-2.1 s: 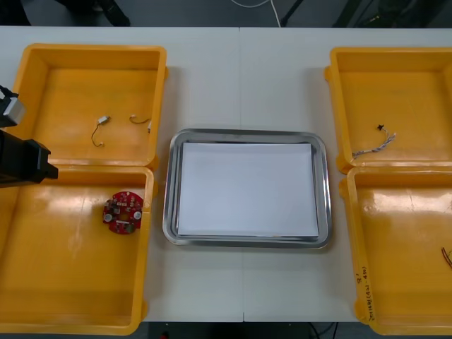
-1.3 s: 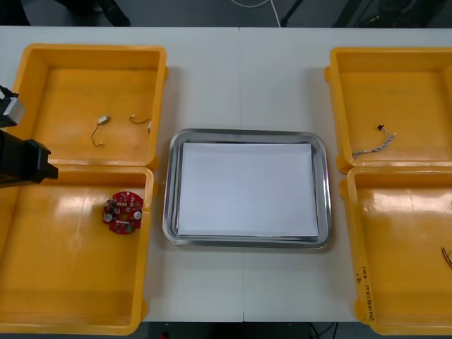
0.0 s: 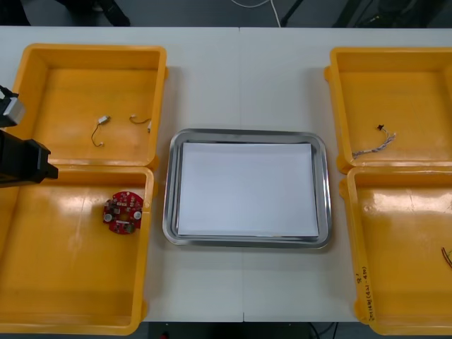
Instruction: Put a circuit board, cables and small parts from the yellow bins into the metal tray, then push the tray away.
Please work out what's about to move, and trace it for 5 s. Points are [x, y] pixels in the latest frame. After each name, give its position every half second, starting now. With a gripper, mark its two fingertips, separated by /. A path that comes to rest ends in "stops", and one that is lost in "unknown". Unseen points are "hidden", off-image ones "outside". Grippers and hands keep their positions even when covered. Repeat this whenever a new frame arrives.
robot's left gripper: [56, 175]/[30, 178] [56, 175]/[30, 178] [56, 175]/[30, 178] [56, 175]/[30, 178] [56, 175]/[30, 178] [56, 175]/[30, 178] [56, 180]/[30, 183] [57, 179]/[30, 182] [66, 191]/[40, 193] [84, 205]/[59, 207] [101, 210]/[78, 211]
robot's right gripper: outside outside outside outside outside outside outside outside outside outside [449, 230]/outside

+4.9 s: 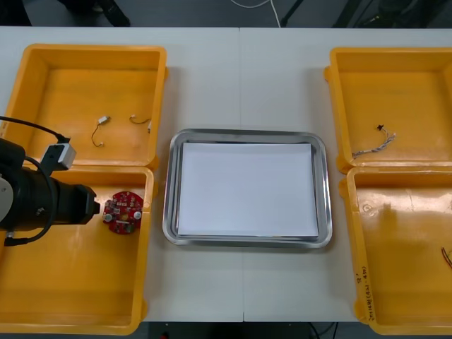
round red circuit board: [124, 213] [124, 213] [124, 213] [124, 213] [124, 212] [121, 213] [118, 218] [97, 222] [79, 225] [75, 234] [74, 232]
long multicoloured cable: [450, 263] [450, 263] [450, 263] [450, 263] hidden hidden hidden [449, 258] [436, 255] [426, 250] [423, 249]
robot's left gripper: [99, 209]/[75, 210] [108, 212]/[85, 211] [114, 212]/[92, 211] [119, 215]/[98, 213] [122, 216]/[101, 215] [115, 216]/[108, 215] [110, 223]/[102, 223] [91, 227]/[83, 227] [68, 232]/[60, 233] [67, 241]/[59, 242] [67, 240]/[59, 241]
robot's right gripper: outside [445, 240]/outside [443, 250]/outside [431, 253]/outside [434, 252]/[451, 253] [443, 252]/[443, 252] [442, 252]/[442, 252] [443, 238]/[444, 238] [424, 223]/[424, 223] [409, 213]/[409, 213] [412, 212]/[413, 212]

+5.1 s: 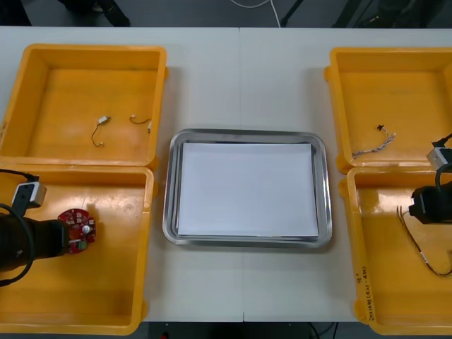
robot's left gripper: [67, 238]/[59, 239] [68, 238]/[56, 239] [74, 238]/[51, 240] [61, 249]/[36, 250] [65, 241]/[39, 240] [76, 237]/[51, 237] [90, 234]/[66, 234] [96, 235]/[72, 236] [102, 238]/[80, 239] [99, 245]/[76, 246] [97, 245]/[77, 246]
robot's right gripper: [410, 212]/[416, 212] [403, 212]/[424, 213] [424, 203]/[446, 203] [444, 209]/outside [446, 241]/outside [434, 244]/outside [424, 253]/[444, 246] [416, 258]/[436, 250] [411, 257]/[431, 249] [417, 254]/[425, 251] [419, 253]/[421, 252]

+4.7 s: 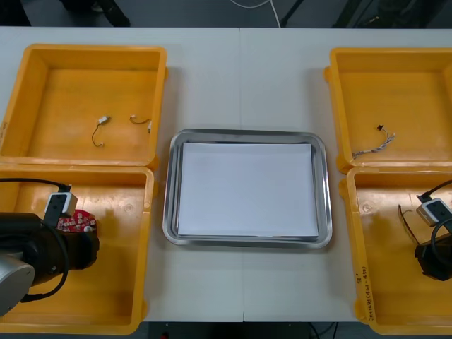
round red circuit board: [76, 232] [76, 232] [76, 232] [78, 230] [79, 227] [67, 223] [59, 211] [66, 196] [86, 185] [123, 182] [167, 185]
long multicoloured cable: [424, 247] [424, 245] [439, 234] [445, 198] [448, 165] [437, 159] [400, 161] [377, 163] [365, 164] stops
robot's left gripper: [98, 245]/[76, 246] [97, 245]/[77, 246] [97, 246]/[79, 246] [91, 248]/[90, 248] [90, 247]/[89, 247] [78, 243]/[77, 243] [66, 235]/[65, 235] [69, 223]/[67, 223] [92, 209]/[90, 208] [128, 207]/[127, 207] [171, 206]/[170, 206]
robot's right gripper: [418, 254]/[422, 252] [419, 251]/[421, 251] [439, 243]/[440, 243] outside outside [446, 171]/[448, 170] [401, 169]/[402, 168] [376, 169]/[377, 168] [366, 172]/[367, 171] stops

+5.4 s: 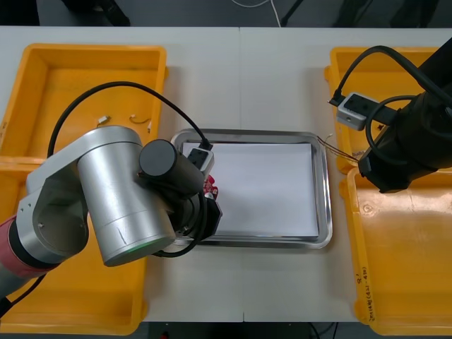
round red circuit board: [196, 192] [202, 200] [206, 206] stops
long multicoloured cable: [362, 162] [363, 164] [364, 165] [364, 166] [364, 166] [359, 168] [342, 173] [296, 185] [278, 196] [278, 203] [276, 209]
robot's left gripper: [198, 214]/[197, 214] [206, 220]/[205, 220] [210, 225]/[208, 225] [210, 227]/[208, 227] [217, 227]/[203, 223] [220, 227]/[198, 220] [197, 204]/[173, 200] [162, 173]/[136, 173] [115, 149]/[89, 151] [74, 129]/[46, 131] [70, 128]/[45, 128]
robot's right gripper: [365, 170]/[365, 169] [365, 171]/[366, 169] [368, 173]/[369, 172] [367, 174]/[368, 173] [367, 174]/[368, 173] [367, 175]/[368, 173] [348, 179]/[349, 178] [296, 190]/[297, 189] [284, 201]/[284, 200] [282, 206]/[282, 204] [282, 211]/[282, 210]

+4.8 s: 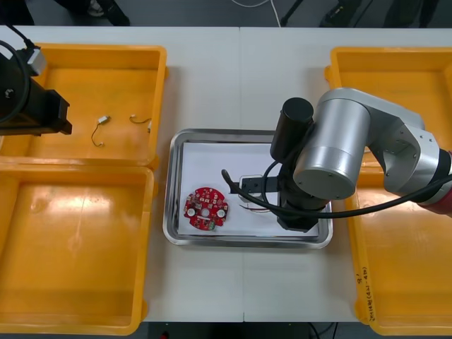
long multicoloured cable: [280, 208] [271, 211] [273, 217] stops
small white part with wire: [100, 129] [100, 129] [100, 129] [100, 129] [100, 129] [100, 129] [100, 129] [100, 129] [100, 129] [100, 129] [117, 144]
robot's left gripper: [69, 131]/[42, 132] [72, 129]/[47, 129] [82, 122]/[59, 123] [107, 118]/[85, 119] [120, 122]/[99, 121] [114, 119]/[94, 119] [115, 125]/[96, 124] [117, 124]/[98, 123] [117, 124]/[98, 123] [116, 123]/[98, 122] [107, 123]/[107, 123]
robot's right gripper: [286, 211]/[286, 209] [278, 214]/[278, 212] [279, 223]/[279, 221] [274, 225]/[276, 203] [279, 212]/[282, 191] [300, 172]/[306, 150] [337, 134]/[353, 116] [371, 107]/[395, 97] [406, 109]/[433, 104] [405, 110]/[430, 108] [393, 119]/[416, 120]

